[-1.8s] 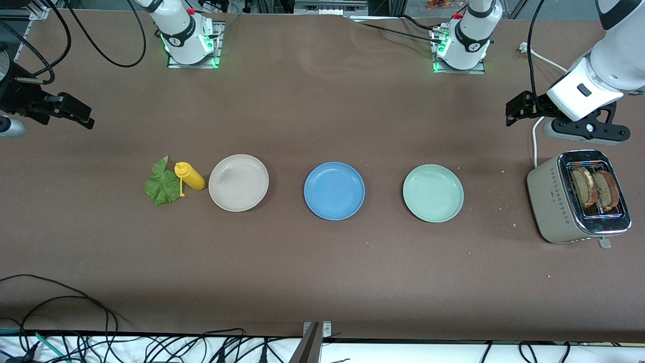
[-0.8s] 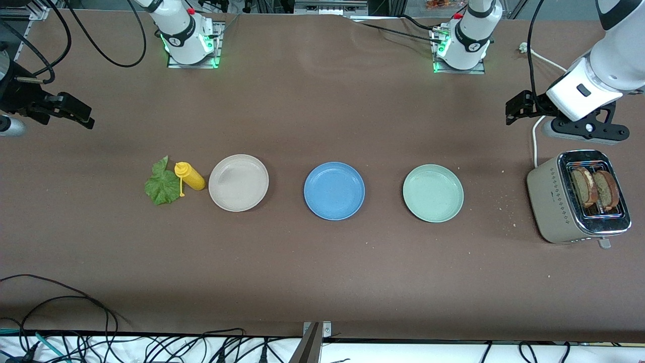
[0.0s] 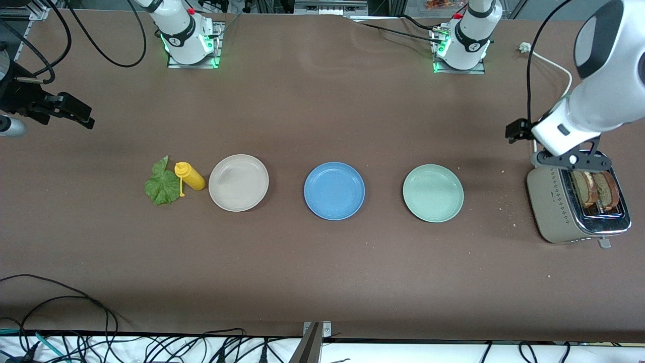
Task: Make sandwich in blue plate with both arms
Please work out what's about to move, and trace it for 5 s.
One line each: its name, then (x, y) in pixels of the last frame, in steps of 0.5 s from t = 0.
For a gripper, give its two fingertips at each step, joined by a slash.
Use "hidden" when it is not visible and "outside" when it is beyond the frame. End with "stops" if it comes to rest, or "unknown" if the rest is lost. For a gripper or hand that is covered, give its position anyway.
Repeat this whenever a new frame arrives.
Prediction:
robot's left gripper: (511, 138)/(551, 142) (528, 149)/(569, 151) (541, 136)/(581, 138) stops

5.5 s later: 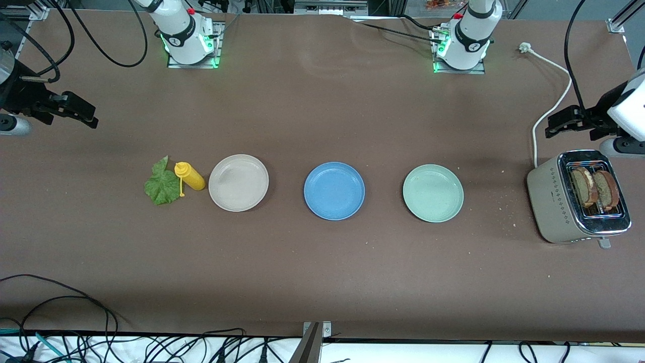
toast slice: (582, 188) (582, 188) (582, 188) (582, 188) (583, 188) (583, 188) (584, 188) (583, 188) (581, 188) (585, 185) (598, 174)
robot's left gripper: (548, 133)/(589, 136) (587, 158)/(627, 156) (589, 183)/(624, 182) (565, 188)/(597, 186) (566, 187)/(599, 186) (567, 187)/(600, 185) (570, 186)/(603, 185) (570, 186)/(605, 186) (567, 186)/(599, 186) (579, 186)/(588, 187) (608, 165)/(613, 166)

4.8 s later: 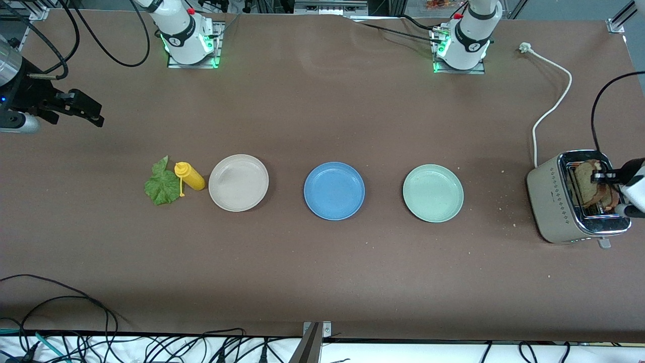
toast slice: (589, 184) (607, 163) (574, 166) (499, 169) (439, 177) (379, 185) (330, 191) (325, 188) (323, 186) (328, 187) (336, 189)
robot's left gripper: (594, 178)/(599, 178) (619, 152)/(623, 153) (586, 155)/(590, 156) (506, 160)/(509, 161) (427, 166)/(430, 167) (358, 186)/(360, 186) (333, 185)/(335, 186) (331, 184)/(333, 185) (327, 181)/(330, 181) (329, 187)/(343, 188) (369, 211)/(390, 213)

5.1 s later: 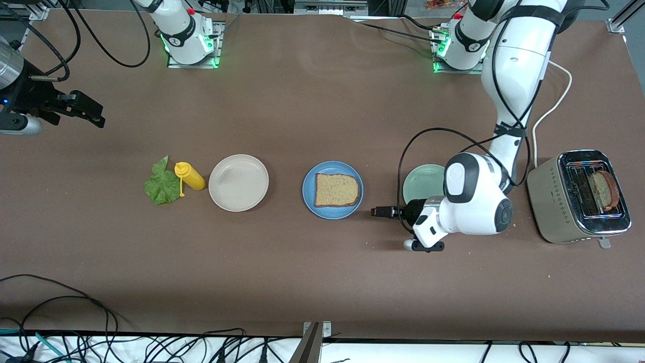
green lettuce leaf: (162, 184) (162, 184) (162, 184) (163, 185) (163, 186) (155, 187) (143, 188) (150, 183) (202, 172) (281, 170) (323, 177)
robot's left gripper: (372, 211)/(393, 213) (398, 203)/(424, 211) (473, 169)/(505, 179) (517, 129)/(557, 137) (541, 127)/(580, 132) stops
robot's right gripper: (59, 121)/(101, 124) (72, 138)/(110, 139) (93, 160)/(127, 156) (124, 181)/(153, 176) (147, 184)/(172, 179) (156, 188)/(163, 186) (143, 193)/(147, 191) (138, 185)/(141, 184) (198, 168)/(202, 167) (285, 172)/(288, 172) (322, 177)/(324, 178)

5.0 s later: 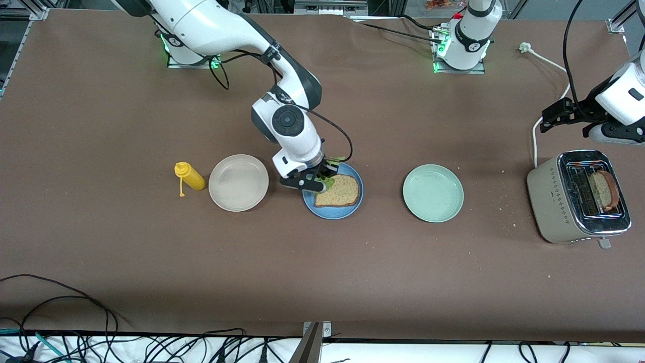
green lettuce leaf: (322, 177) (334, 178) (332, 184) (331, 190) stops
robot's right gripper: (321, 178)/(323, 178) (330, 176)/(333, 177) (323, 185)/(334, 187) (299, 185)/(326, 190) (226, 187)/(258, 183) (154, 166)/(188, 156) (106, 157)/(135, 142) (134, 171)/(152, 149) (156, 183)/(165, 158) (176, 185)/(181, 158) (183, 188)/(186, 160)

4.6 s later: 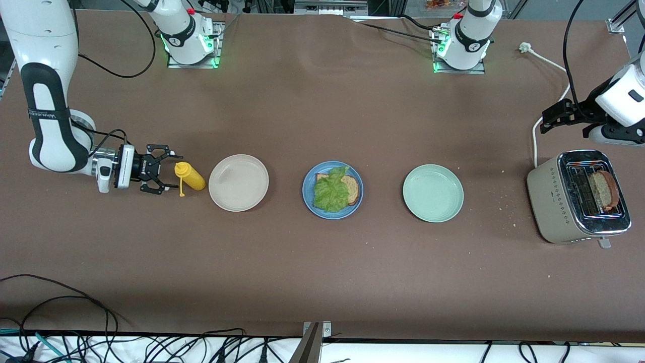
yellow mustard bottle: (190, 175) (188, 179) (186, 182) (184, 186) (184, 194) (212, 200) (237, 195) (252, 186) (258, 176) (261, 171) (252, 174)
robot's right gripper: (178, 185)/(182, 159) (184, 188)/(187, 161) (190, 186)/(191, 168) (182, 188)/(182, 184) (183, 196)/(183, 192) (209, 204)/(209, 200) (233, 200)/(233, 196) (255, 188)/(255, 184) (266, 172)/(265, 169) (263, 174)/(263, 171) (258, 175)/(258, 172)

